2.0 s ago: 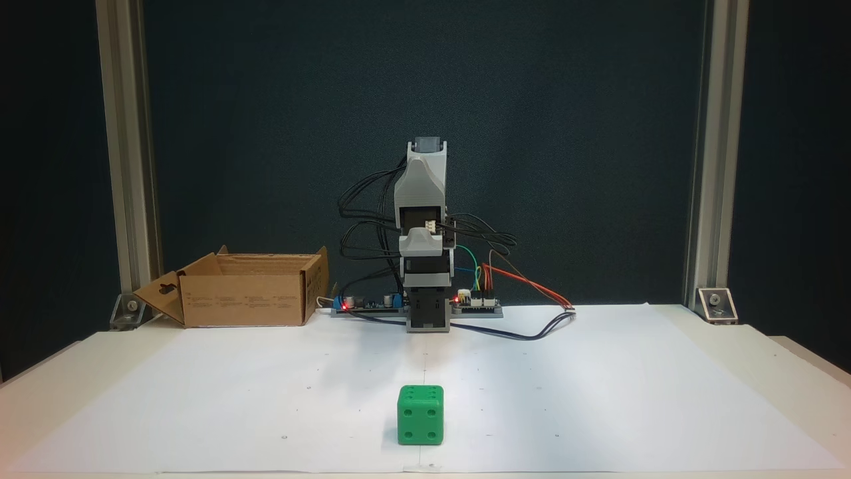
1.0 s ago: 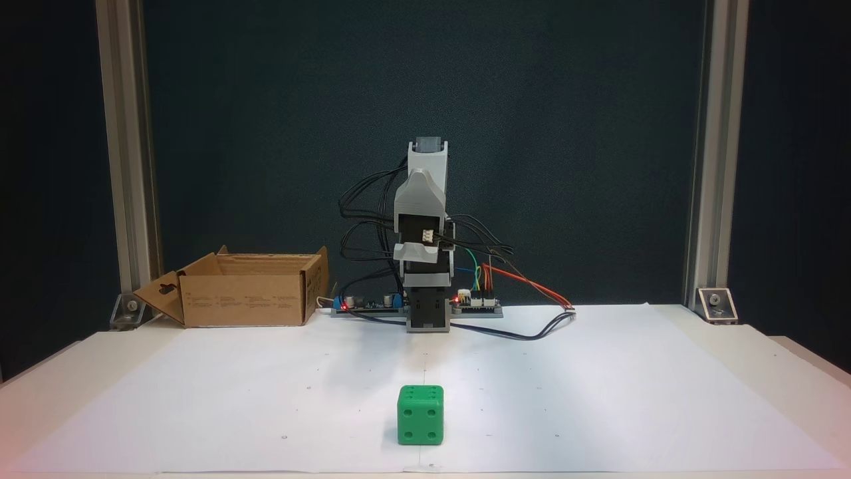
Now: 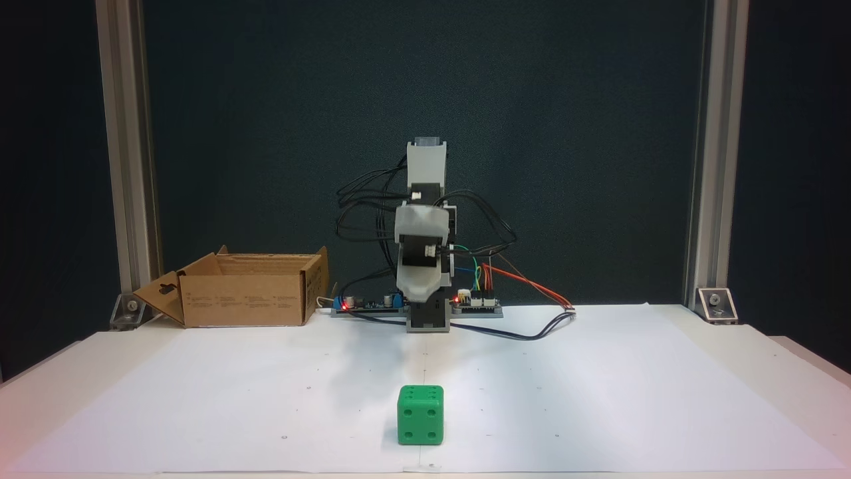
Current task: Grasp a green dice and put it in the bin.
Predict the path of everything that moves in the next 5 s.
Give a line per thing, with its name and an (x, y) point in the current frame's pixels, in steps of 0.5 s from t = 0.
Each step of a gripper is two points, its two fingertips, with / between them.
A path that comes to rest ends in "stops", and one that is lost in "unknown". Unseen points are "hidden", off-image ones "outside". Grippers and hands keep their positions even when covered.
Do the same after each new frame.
gripper: (433, 165)/(428, 227) (433, 186)/(429, 241) (429, 165)/(429, 213) (429, 216)/(432, 255) (464, 279)/(461, 306) (462, 321)/(459, 335) (439, 344)/(442, 351) (426, 349)/(432, 354) (428, 396)/(434, 392) (431, 453)/(435, 437) (430, 464)/(435, 446)

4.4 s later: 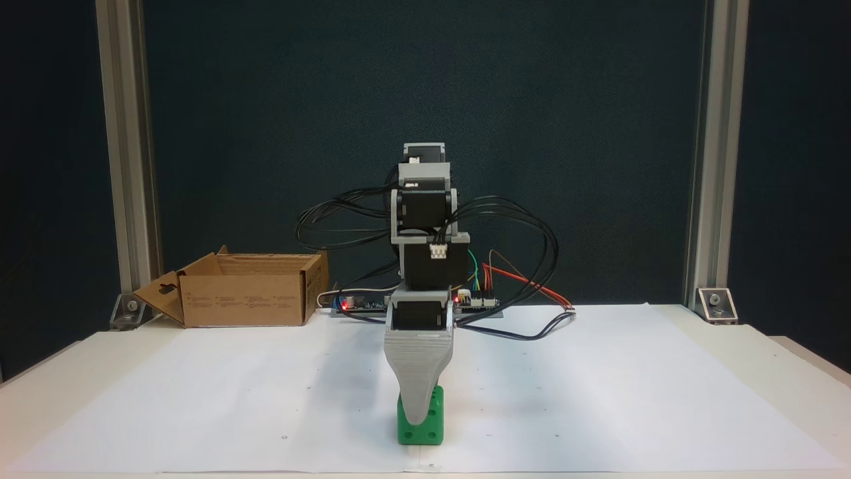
green dice: (420, 415) (420, 415) (420, 415) (421, 402) (426, 339) (430, 275) (419, 226) (346, 236) (274, 247) (253, 259) hidden
gripper: (430, 446)/(435, 432) (430, 464)/(435, 446) (424, 473)/(430, 455) (421, 474)/(428, 456) (422, 471)/(426, 462) (436, 392)/(439, 387) (418, 239)/(423, 252) (233, 207)/(252, 219) (188, 206)/(205, 217) (214, 253)/(232, 261) (201, 247)/(234, 260)

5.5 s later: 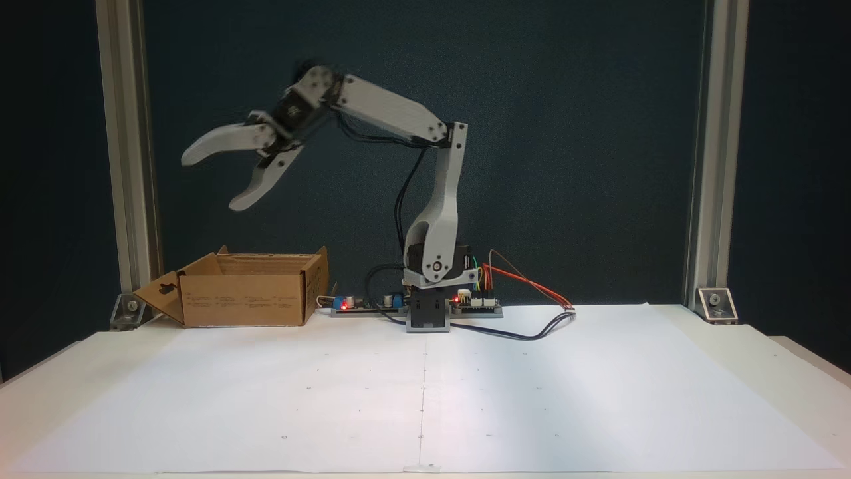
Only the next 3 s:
gripper: (158, 128)/(187, 170) (394, 63)/(396, 129) (428, 147)/(427, 209) (437, 234)/(435, 289) (428, 173)/(427, 231) (428, 139)/(427, 187) (428, 138)/(426, 186)

